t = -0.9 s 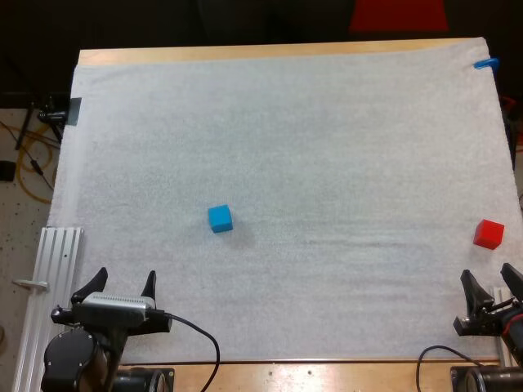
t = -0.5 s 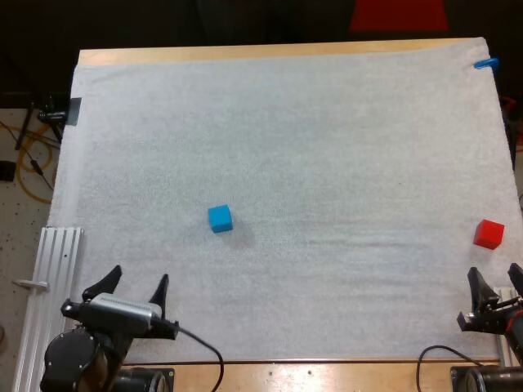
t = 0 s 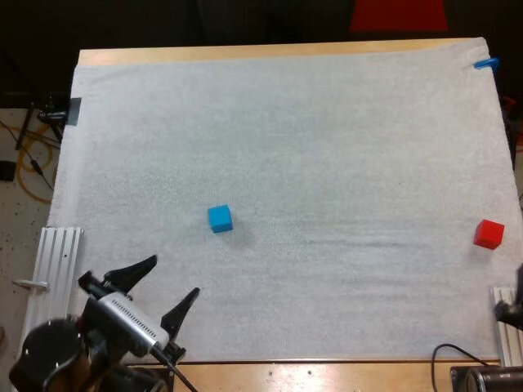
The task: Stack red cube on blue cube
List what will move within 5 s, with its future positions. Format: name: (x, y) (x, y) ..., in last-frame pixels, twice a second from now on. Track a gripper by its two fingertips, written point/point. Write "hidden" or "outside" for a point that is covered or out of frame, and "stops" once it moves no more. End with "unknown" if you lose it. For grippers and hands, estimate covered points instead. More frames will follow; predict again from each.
red cube: (489, 234) (489, 234) (489, 234) (489, 234) (489, 234) (489, 231) (464, 208) (426, 179) hidden hidden hidden
left gripper: (156, 256)/(199, 288) (174, 252)/(212, 290) (174, 252)/(212, 291) (174, 252)/(212, 291) (174, 252)/(212, 291) (172, 253)/(209, 291) (159, 256)/(199, 288) (144, 260)/(189, 282) (142, 263)/(187, 283) (140, 268)/(185, 288) (139, 273)/(184, 294)
right gripper: (521, 265)/(521, 268) (512, 258)/(521, 263) (477, 234)/(510, 239) (475, 217)/(513, 228) (474, 224)/(507, 232) (475, 227)/(503, 232) (451, 206)/(477, 208) (371, 182)/(396, 177) (292, 189)/(315, 180) (254, 200)/(275, 190) (215, 212)/(235, 200)

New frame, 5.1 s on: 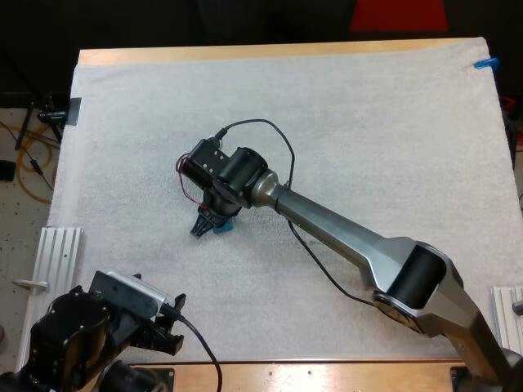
left gripper: (139, 274)/(184, 295) (139, 274)/(184, 295) (139, 274)/(184, 295) (140, 271)/(185, 291) (142, 240)/(188, 260) (138, 172)/(185, 186) (132, 169)/(179, 180) (125, 165)/(172, 174) (107, 192)/(159, 205) (107, 244)/(159, 259) (101, 269)/(154, 278)
right gripper: (208, 214)/(227, 203) (207, 215)/(226, 203) (205, 217)/(230, 202) (203, 217)/(235, 197) (224, 185)/(258, 168) (311, 105)/(349, 96) (386, 114)/(425, 112) (461, 122)/(501, 128) (502, 185)/(521, 188) (512, 239)/(521, 239) (497, 260)/(521, 257)

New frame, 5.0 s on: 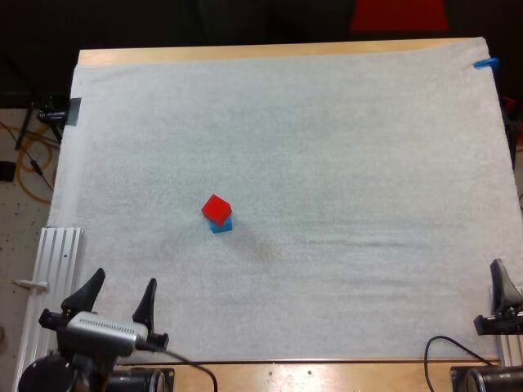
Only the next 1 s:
left gripper: (101, 269)/(154, 278) (116, 267)/(163, 275) (116, 267)/(163, 275)
right gripper: (497, 260)/(521, 257) (477, 261)/(518, 257) (475, 265)/(515, 261)

